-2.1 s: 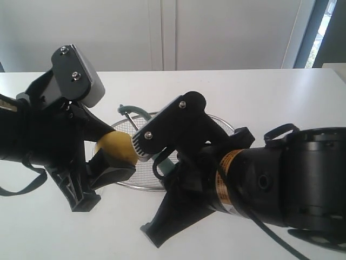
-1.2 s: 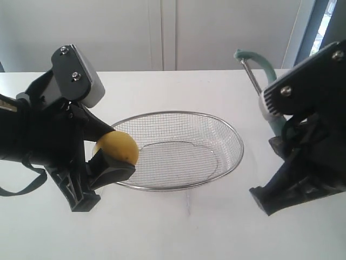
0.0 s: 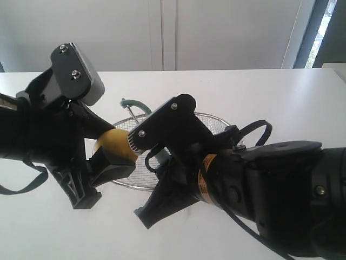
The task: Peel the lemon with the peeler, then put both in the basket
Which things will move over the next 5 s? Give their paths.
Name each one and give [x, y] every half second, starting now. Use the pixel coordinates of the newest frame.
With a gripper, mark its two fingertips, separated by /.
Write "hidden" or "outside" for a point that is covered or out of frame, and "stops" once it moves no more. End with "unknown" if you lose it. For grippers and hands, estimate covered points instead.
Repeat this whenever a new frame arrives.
yellow lemon: [116, 149] [117, 137] [115, 134] [108, 129] [108, 129] [108, 130] [106, 127] [106, 127] [104, 125] [103, 123] [102, 122]
teal peeler: [154, 145] [153, 145] [152, 146] [151, 142] [178, 116] [247, 103] [190, 125] [141, 139] [146, 129] [142, 131] [139, 134]
robot's left gripper: [111, 134]/[134, 168] [114, 126]/[138, 158] [104, 119]/[130, 148] [101, 117]/[127, 144] [101, 117]/[127, 144] [102, 122]/[128, 148] [98, 116]/[125, 142] [99, 115]/[125, 143] [98, 113]/[124, 142] [96, 108]/[123, 137] [95, 110]/[122, 139]
robot's right gripper: [160, 173]/[173, 161] [156, 175]/[170, 163] [157, 175]/[171, 163] [159, 174]/[173, 162] [163, 150]/[181, 137] [251, 125]/[271, 114] [186, 154]/[200, 143] [143, 171]/[156, 159] [151, 157]/[165, 146] [146, 161]/[160, 149] [142, 166]/[157, 154]

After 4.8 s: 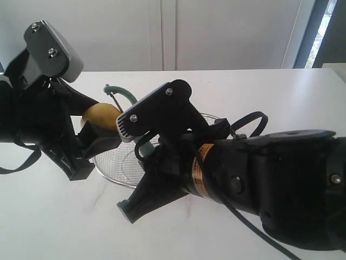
teal peeler: [138, 134] [140, 133] [141, 133] [139, 132] [138, 122] [171, 116] [196, 112] [185, 113] [163, 116] [140, 119] [179, 99]
robot's right gripper: [142, 166]/[157, 154] [143, 161]/[157, 149] [141, 158]/[156, 146] [141, 151]/[156, 139] [139, 143]/[154, 130] [155, 145]/[172, 132] [210, 129]/[228, 117] [150, 154]/[165, 144] [137, 157]/[152, 147] [137, 145]/[153, 136] [169, 119]/[189, 110]

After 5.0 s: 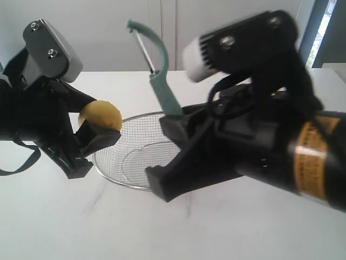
yellow lemon: [100, 120] [100, 122] [101, 130] [104, 134] [107, 137] [109, 139] stops
teal peeler: [168, 100] [331, 81] [345, 65] hidden hidden [219, 57] [200, 118] [205, 141] [205, 148] [204, 150] [197, 157]
robot's left gripper: [93, 107]/[119, 137] [92, 109]/[119, 138] [94, 117]/[120, 145] [96, 122]/[123, 148] [99, 126]/[127, 151] stops
robot's right gripper: [163, 124]/[183, 114] [318, 111]/[341, 105] [343, 84]/outside outside [307, 1]/outside [214, 90]/[227, 84] [201, 134]/[212, 128] [207, 160]/[218, 154] [207, 166]/[219, 160] [204, 170]/[215, 164] [203, 170]/[214, 164]

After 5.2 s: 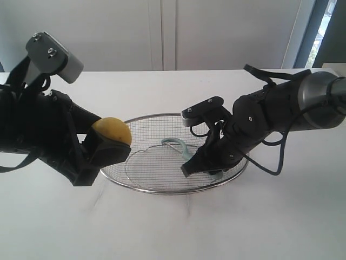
yellow lemon: [111, 137] [111, 137] [110, 137] [114, 130] [138, 85] [154, 96] [157, 122] [156, 141] [155, 153] [158, 155] [161, 155]
robot's left gripper: [101, 128]/[129, 151] [101, 128]/[129, 151] [101, 128]/[129, 151] [100, 128]/[127, 153] [129, 81]/[157, 101] [140, 84]/[165, 102] [150, 117]/[173, 134] [149, 141]/[171, 157] [149, 150]/[170, 167] [149, 148]/[171, 167] [149, 142]/[172, 162]
robot's right gripper: [202, 170]/[214, 164] [208, 136]/[222, 130] [271, 112]/[271, 111] [318, 114]/[318, 114] [321, 114]/[321, 114] stops

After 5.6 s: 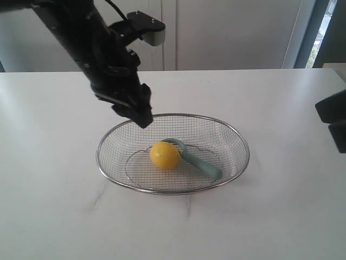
robot's left gripper: [131, 109]/[152, 124] [68, 65]/[70, 66] [57, 54]/[59, 55] stops
robot's right gripper: [321, 114]/[321, 114] [321, 114]/[321, 114] [321, 114]/[321, 114] [322, 111]/[322, 111] outside outside outside outside outside outside outside

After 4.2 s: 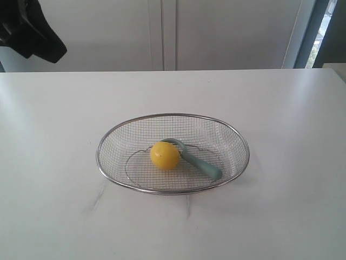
robot's left gripper: [57, 54]/[59, 55] [57, 54]/[59, 55] [57, 54]/[59, 55] [57, 54]/[59, 55] [62, 40]/[64, 41] [10, 89]/[12, 90] outside outside outside outside outside

